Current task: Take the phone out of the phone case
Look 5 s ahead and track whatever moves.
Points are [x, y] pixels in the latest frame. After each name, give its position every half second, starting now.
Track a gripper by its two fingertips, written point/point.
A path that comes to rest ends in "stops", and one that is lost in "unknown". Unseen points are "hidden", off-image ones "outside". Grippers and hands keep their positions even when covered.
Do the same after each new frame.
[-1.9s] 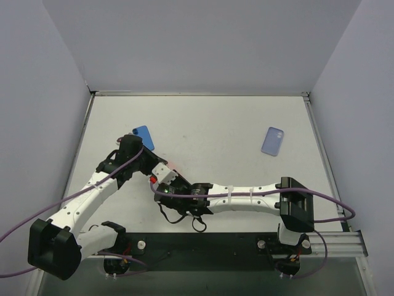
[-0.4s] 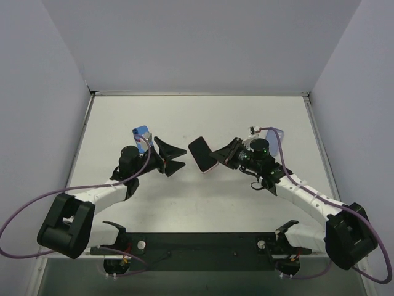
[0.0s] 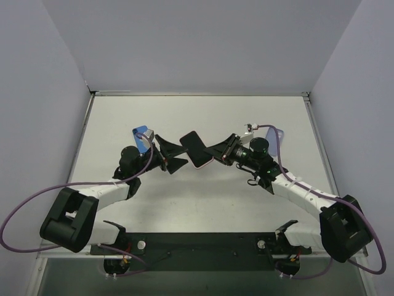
purple phone: [196, 149] [191, 155] [190, 154] [187, 152] [186, 149] [183, 142] [178, 124] [173, 103] [171, 103] [171, 106] [172, 109]
pink phone case: [196, 150] [191, 156] [190, 155] [187, 152] [186, 150] [183, 143] [178, 124] [173, 103] [171, 103] [171, 106] [172, 109]
robot's left gripper: [187, 160]/[188, 149] [190, 152]/[189, 145] [189, 149]/[189, 148] [188, 147]/[188, 146] [186, 145]/[186, 143] [183, 137]/[183, 136] [178, 123]/[177, 122] [171, 96]/[170, 95] [169, 96]/[168, 95] [171, 97]/[170, 97] [173, 100]/[173, 99]
robot's right gripper: [205, 149]/[205, 151] [198, 155]/[199, 156] [199, 154]/[201, 158] [203, 156]/[204, 159] [203, 155]/[203, 157] [201, 147]/[200, 149] [197, 131]/[196, 133] [194, 103]/[192, 105] [193, 108]/[192, 109] [190, 113]/[192, 114] [185, 125]/[189, 127]

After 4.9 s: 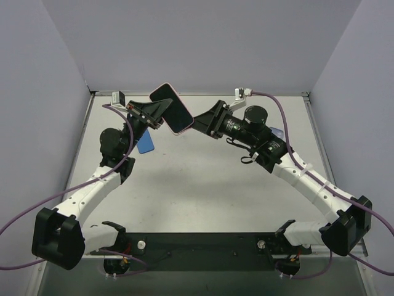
purple phone: [172, 109] [172, 113] [170, 117] [196, 128] [223, 140] [231, 153] hidden hidden hidden hidden hidden
pink phone case: [172, 109] [172, 113] [170, 117] [197, 128] [224, 140] [232, 153] hidden hidden hidden hidden [212, 167]
robot's left gripper: [173, 100]/[172, 99] [175, 105]/[174, 104] [173, 108]/[172, 108] [191, 131]/[188, 121] [195, 142]/[193, 132] [196, 148]/[195, 136] [189, 166]/[194, 152] [186, 172]/[193, 158] [191, 179]/[200, 171] [201, 179]/[209, 175] [204, 176]/[212, 174]
robot's right gripper: [185, 124]/[189, 127] [180, 132]/[183, 134] [178, 133]/[179, 134] [202, 141]/[203, 142] [232, 147]/[234, 148] [238, 156]/[241, 157] [230, 170]/[233, 169] [218, 176]/[221, 175] [209, 179]/[212, 178] [211, 179]/[214, 178] [214, 178]/[216, 177]

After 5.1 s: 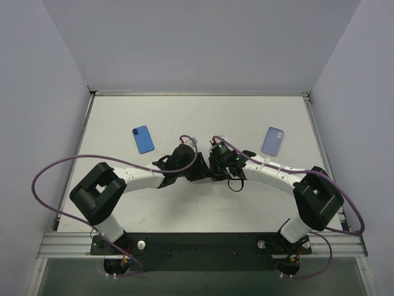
purple phone: hidden [215, 165] [215, 165] [215, 165] [210, 166] [196, 157] [190, 149] [183, 145] stops
pink phone case: [213, 167] [216, 165] [215, 165] [215, 165] [211, 164] [214, 165] [231, 155] [251, 167] [255, 173] stops
robot's left gripper: [206, 176]/[212, 174] [211, 173]/[216, 172] [210, 171]/[213, 170] [212, 170]/[212, 170] [210, 170]/[210, 170] [195, 163]/[196, 163] [189, 155]/[189, 155] [180, 149]/[181, 149] [174, 150]/[185, 143] [170, 146]/[184, 141] [157, 171]/[171, 167]
robot's right gripper: [214, 178]/[217, 177] [218, 177]/[221, 176] [215, 176]/[218, 176] [216, 176]/[218, 175] [214, 176]/[217, 175] [222, 177]/[225, 176] [233, 165]/[236, 166] [254, 177]/[256, 179] [261, 168]/[277, 181] [262, 165]/[280, 177] [261, 165]/[280, 176]

